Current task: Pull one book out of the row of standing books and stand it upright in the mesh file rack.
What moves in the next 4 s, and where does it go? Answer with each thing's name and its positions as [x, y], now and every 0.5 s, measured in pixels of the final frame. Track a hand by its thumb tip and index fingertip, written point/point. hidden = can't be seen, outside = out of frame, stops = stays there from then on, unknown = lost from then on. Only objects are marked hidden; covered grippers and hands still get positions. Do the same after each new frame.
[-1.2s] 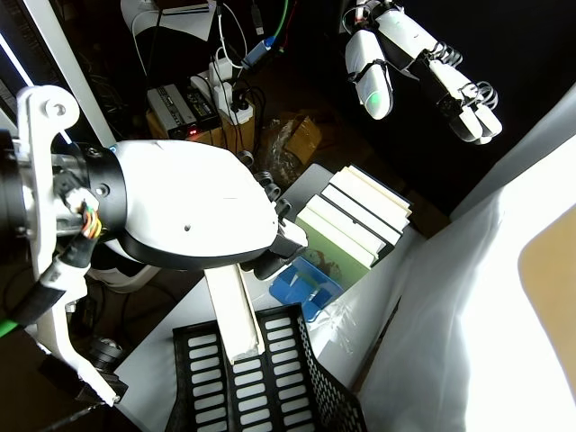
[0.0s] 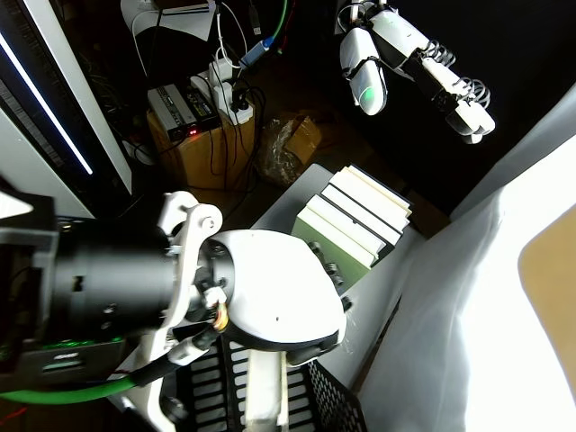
beige book with white page edges: [265, 364] [280, 367] [276, 393] [271, 400] [276, 381] [285, 363] stops
left white five-fingered robot hand: [255, 304]/[294, 304] [275, 308]/[315, 308] [270, 336]/[311, 337] [270, 359]/[310, 363] [274, 355]/[323, 361] [274, 328]/[348, 337] [269, 268]/[371, 277] [244, 215]/[347, 223] [209, 203]/[306, 198]
right white five-fingered robot hand: [372, 112]/[468, 132] [369, 107]/[466, 127] [364, 113]/[456, 133] [362, 114]/[454, 137] [359, 116]/[448, 138] [353, 116]/[441, 138] [338, 116]/[425, 139] [313, 118]/[397, 145] [290, 125]/[369, 157]

